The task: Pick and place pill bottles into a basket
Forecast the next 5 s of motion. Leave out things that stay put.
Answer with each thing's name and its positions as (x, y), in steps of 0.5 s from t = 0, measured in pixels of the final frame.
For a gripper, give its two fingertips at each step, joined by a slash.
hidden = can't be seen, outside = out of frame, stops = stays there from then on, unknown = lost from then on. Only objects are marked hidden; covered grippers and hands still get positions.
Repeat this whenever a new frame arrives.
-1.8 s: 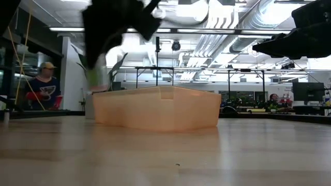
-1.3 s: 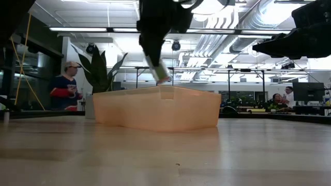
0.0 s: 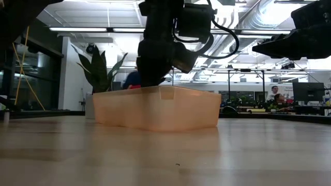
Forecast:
robot's left gripper: (149, 109)/(149, 108) (151, 93)/(152, 88) (125, 72)/(129, 60) (127, 41)/(124, 40) (187, 53)/(191, 54) (204, 67)/(207, 66) (125, 68)/(126, 62) (25, 57)/(24, 42) outside outside outside

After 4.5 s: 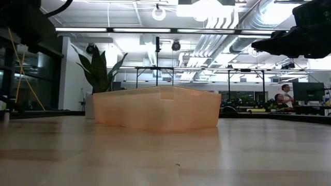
white pill bottle: hidden hidden hidden hidden hidden (2, 116) (14, 116) (23, 116) (41, 107) (98, 79) (153, 61)
robot's left gripper: outside outside outside outside outside (17, 77)/outside (36, 90)/(19, 87) (44, 113)/(13, 114) (40, 127)/(13, 133) (120, 73)/(119, 76) (168, 56)/(177, 54)

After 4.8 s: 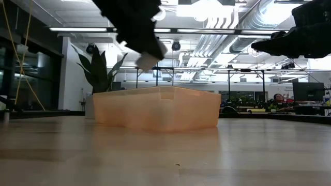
white pill bottle: (152, 55) (156, 70) (161, 85) hidden hidden hidden hidden hidden hidden hidden hidden
robot's left gripper: (156, 58)/(163, 58) (166, 68)/(175, 65) (163, 81)/(173, 79) (164, 91)/(175, 89) (165, 91)/(176, 89) (169, 78)/(188, 77) (182, 31)/(195, 29) outside outside outside outside

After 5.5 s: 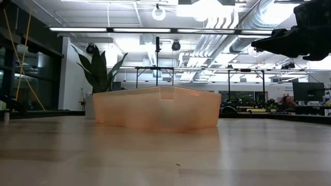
white pill bottle: hidden hidden (52, 87) (143, 62) (143, 93) hidden hidden hidden hidden hidden hidden
robot's left gripper: outside outside (65, 80)/(66, 72) (144, 62)/(149, 54) (139, 96)/(145, 92) (139, 97)/(145, 93) (177, 61)/(180, 57) (135, 68)/(135, 67) (100, 41)/(99, 41) (85, 46)/(85, 45) (84, 41)/(82, 40)
robot's right gripper: (255, 45)/(252, 44) (255, 45)/(252, 44) (255, 43)/(252, 43) (255, 45)/(252, 44) (255, 45)/(252, 45) (255, 46)/(252, 46) (256, 47)/(252, 47) (256, 51)/(252, 51) (256, 48)/(252, 49) (256, 41)/(252, 43) (256, 43)/(255, 44)

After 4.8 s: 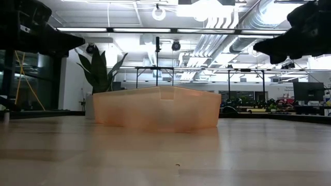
robot's left gripper: (85, 42)/(82, 40) (81, 41)/(79, 40) (80, 40)/(76, 39) (84, 42)/(74, 38) stops
robot's right gripper: (255, 46)/(253, 47) (257, 41)/(257, 41) (260, 38)/(260, 38) (260, 41)/(260, 41) stops

